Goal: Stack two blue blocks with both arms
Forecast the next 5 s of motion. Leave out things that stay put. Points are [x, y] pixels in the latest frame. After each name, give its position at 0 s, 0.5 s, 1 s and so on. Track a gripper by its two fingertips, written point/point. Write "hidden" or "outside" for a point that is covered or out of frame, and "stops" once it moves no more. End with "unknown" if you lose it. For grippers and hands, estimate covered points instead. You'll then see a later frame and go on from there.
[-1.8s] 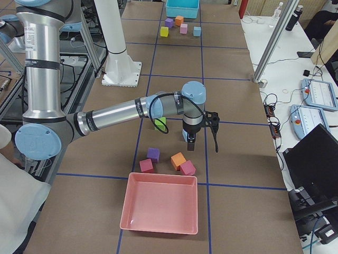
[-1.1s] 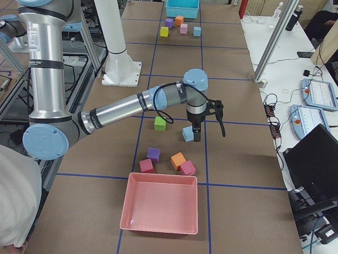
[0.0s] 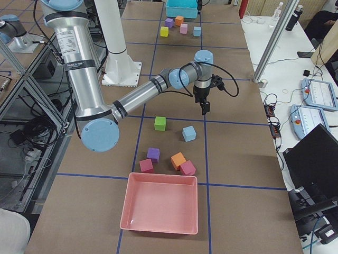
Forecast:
light blue block: [189, 133] [189, 133] [189, 133] [189, 133] [189, 133] [189, 133] [189, 133] [190, 128] [193, 120] [193, 97] [193, 81]
left gripper: [204, 115]/[207, 112] [202, 119]/[203, 116] [200, 123]/[200, 120] [198, 127]/[196, 124] [196, 132]/[193, 127] [194, 136]/[190, 130] [193, 137]/[188, 131] [194, 132]/[189, 127] [196, 123]/[191, 118] [195, 100]/[192, 95] [193, 84]/[192, 79]
right gripper: [199, 13]/[199, 11] [200, 18]/[200, 16] [200, 23]/[200, 21] [201, 28]/[201, 26] [201, 29]/[201, 26] [201, 29]/[201, 26] [201, 29]/[201, 26] [201, 29]/[201, 26] [200, 29]/[200, 26] stops

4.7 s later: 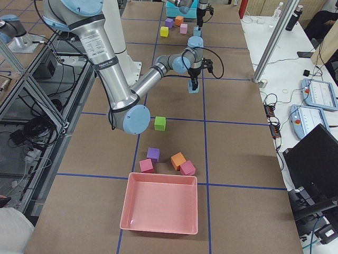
light blue block: [193, 87] [192, 76] [191, 67] [190, 67] [189, 72] [189, 73] stops
light blue block: [197, 31] [197, 31] [197, 31] [201, 30] [200, 36] hidden hidden hidden hidden hidden [188, 66]
left gripper: [194, 89]/[193, 85] [192, 79]/[192, 75] [190, 70]/[191, 65] [190, 70]/[190, 66] [189, 74]/[189, 70] [192, 77]/[192, 73] [197, 80]/[197, 76] [202, 83]/[201, 79] [205, 87]/[204, 83] [207, 92]/[207, 88] [209, 97]/[209, 92]
right gripper: [199, 30]/[199, 28] [199, 32]/[199, 29] [199, 33]/[198, 30] [202, 32]/[201, 29] [202, 38]/[201, 34] [200, 42]/[199, 38] [198, 45]/[198, 41] [196, 48]/[196, 45] [194, 54]/[194, 50] [191, 60]/[191, 56] [189, 66]/[189, 61]

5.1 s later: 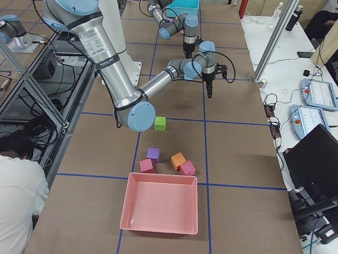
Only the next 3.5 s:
left gripper: [210, 98]/[210, 94] [210, 98]/[210, 94] [210, 99]/[210, 95] [212, 99]/[212, 95] [216, 101]/[216, 97] [216, 117]/[216, 113] [197, 133]/[198, 130] [180, 149]/[181, 146]
right gripper: [188, 67]/[188, 63] [188, 68]/[188, 63] [188, 68]/[188, 64] [190, 64]/[190, 60] [194, 55]/[194, 52] [199, 37]/[199, 34] [196, 23]/[196, 20] [193, 10]/[193, 7]

